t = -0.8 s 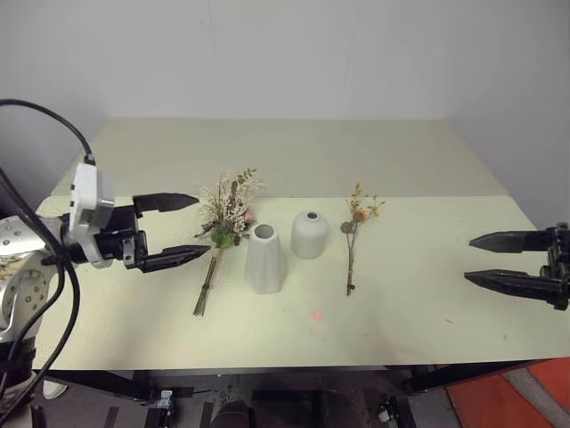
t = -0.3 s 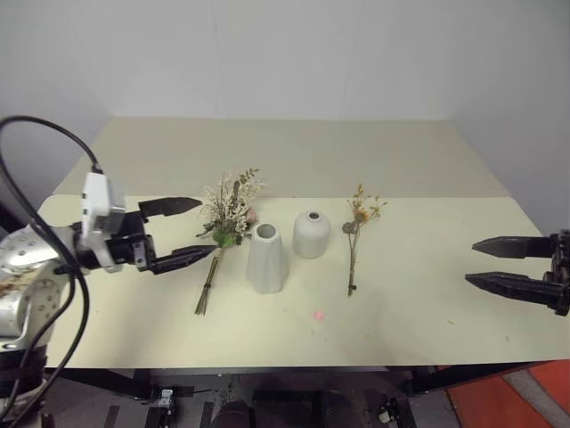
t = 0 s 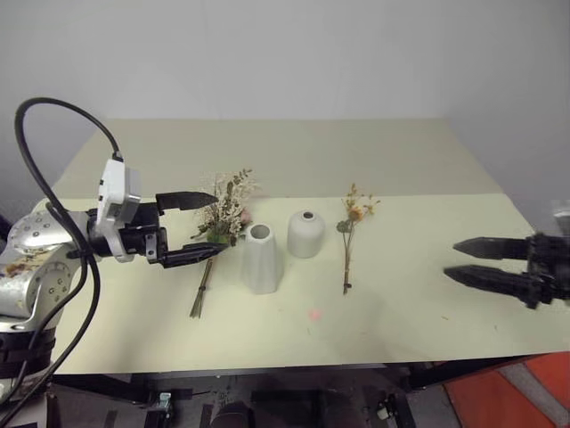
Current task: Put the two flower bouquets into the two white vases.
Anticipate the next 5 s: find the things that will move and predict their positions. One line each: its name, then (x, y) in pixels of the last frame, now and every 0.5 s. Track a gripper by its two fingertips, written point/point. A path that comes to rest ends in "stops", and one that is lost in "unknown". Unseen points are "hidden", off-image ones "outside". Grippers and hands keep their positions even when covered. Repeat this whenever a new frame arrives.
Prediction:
small yellow flower bouquet: (355, 232) (355, 232) (352, 232) (347, 231) (366, 154) (343, 100) (315, 114) (308, 133) (312, 159) (312, 174) (314, 177)
left gripper: (218, 199)/(228, 245) (232, 188)/(240, 237) (234, 193)/(242, 240) (235, 195)/(244, 243) (224, 193)/(232, 238) (222, 190)/(229, 232) (222, 188)/(231, 229) (215, 187)/(227, 227) (212, 186)/(225, 226) (207, 212)/(223, 240) (208, 240)/(224, 252)
right gripper: (453, 247)/(444, 271) (358, 237)/(355, 241) (351, 244)/(345, 248) (348, 243)/(343, 248) (359, 184)/(354, 187) (331, 145)/(325, 147) (305, 153)/(299, 154) (302, 166)/(295, 167) (311, 183)/(294, 188) (353, 192)/(331, 214) (385, 200)/(371, 240)

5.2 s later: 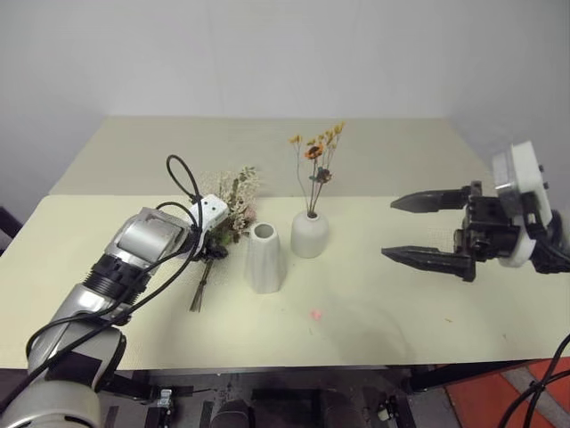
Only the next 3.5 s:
large pink and white flower bouquet: (223, 230) (214, 147) (236, 119) (258, 91) (273, 92) (279, 114) (291, 157) (286, 171)
left gripper: (212, 247)/(226, 254) (203, 184)/(211, 187) (235, 163)/(241, 167) (266, 141)/(272, 146) (283, 148)/(288, 153) (286, 169)/(290, 177) (255, 190)/(267, 213) (217, 205)/(232, 230)
right gripper: (390, 205)/(381, 251) (395, 229)/(390, 273) (386, 228)/(380, 271) (378, 228)/(371, 270) (374, 229)/(366, 272) (379, 231)/(370, 274) (382, 235)/(373, 277) (385, 241)/(378, 283)

